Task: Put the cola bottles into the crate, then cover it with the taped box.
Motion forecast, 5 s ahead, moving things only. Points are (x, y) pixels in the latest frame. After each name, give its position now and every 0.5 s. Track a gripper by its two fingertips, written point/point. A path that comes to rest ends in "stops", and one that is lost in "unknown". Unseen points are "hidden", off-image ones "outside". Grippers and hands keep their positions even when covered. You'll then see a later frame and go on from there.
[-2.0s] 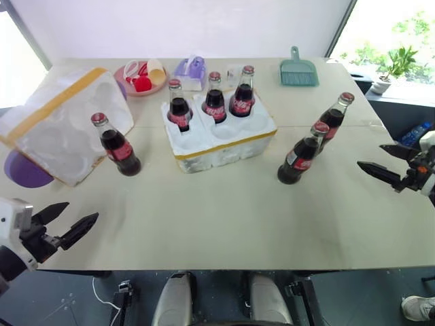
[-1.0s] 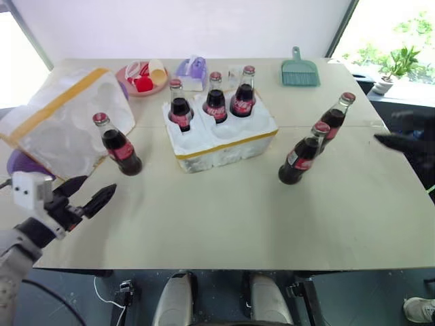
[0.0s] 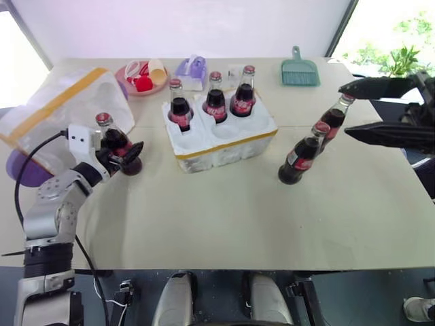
glass cola bottle: (119, 146) (140, 121) (181, 101) (186, 117) (191, 130) (191, 130) (191, 130) (188, 130) (184, 129) stops
glass cola bottle: (302, 155) (302, 155) (302, 155) (302, 155) (302, 155) (302, 155) (302, 155) (271, 133) (231, 105) (216, 117) (220, 120)
left gripper: (117, 135)/(143, 142) (145, 106)/(168, 126) (185, 88)/(203, 105) (190, 109)/(207, 123) (171, 104)/(192, 124) (181, 159)/(192, 187) (190, 157)/(204, 184) (184, 150)/(201, 175) (175, 142)/(194, 165) (173, 138)/(194, 161) (177, 135)/(197, 159)
right gripper: (338, 90)/(343, 130) (334, 97)/(336, 135) (338, 103)/(333, 139) (338, 103)/(331, 137) (360, 125)/(341, 147) (342, 159)/(317, 170) (314, 153)/(291, 165) (276, 131)/(255, 143) (235, 107)/(215, 120) (220, 107)/(201, 125) (308, 129)/(285, 140)

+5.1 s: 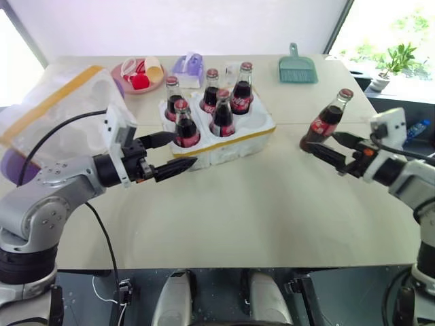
glass cola bottle: (325, 122) (325, 122) (319, 93) (312, 57) (291, 40) (250, 79) (254, 90) (252, 103) (249, 107) (248, 110) (251, 111)
left gripper: (177, 134)/(198, 158) (192, 133)/(209, 158) (196, 136)/(212, 163) (197, 139)/(214, 166) (198, 141)/(216, 168) (199, 138)/(216, 165) (199, 135)/(217, 162) (163, 141)/(178, 163) (72, 158)/(83, 171) outside outside
right gripper: (330, 134)/(306, 143) (352, 129)/(326, 131) (331, 95)/(304, 99) (315, 55)/(286, 62) (288, 36)/(258, 46) (248, 79)/(224, 89) (254, 90)/(231, 102) (268, 89)/(248, 107) (301, 61)/(288, 88) (310, 53)/(309, 91) (304, 66)/(303, 109)

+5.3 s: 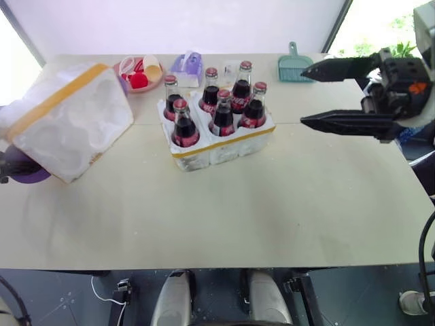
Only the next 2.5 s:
white foam box with yellow tape: (66, 118) (75, 40) (178, 39) (215, 66) (219, 87) (219, 97)
left gripper: (41, 157)/(45, 165) (46, 90)/(50, 98) (128, 57)/(131, 65) (155, 75)/(157, 83) (157, 98)/(160, 108) (133, 138)/(146, 161)
right gripper: (300, 74)/(300, 120) (308, 84)/(305, 124) (311, 86)/(304, 120) (313, 82)/(303, 114) (311, 81)/(300, 112) (314, 107)/(301, 135)

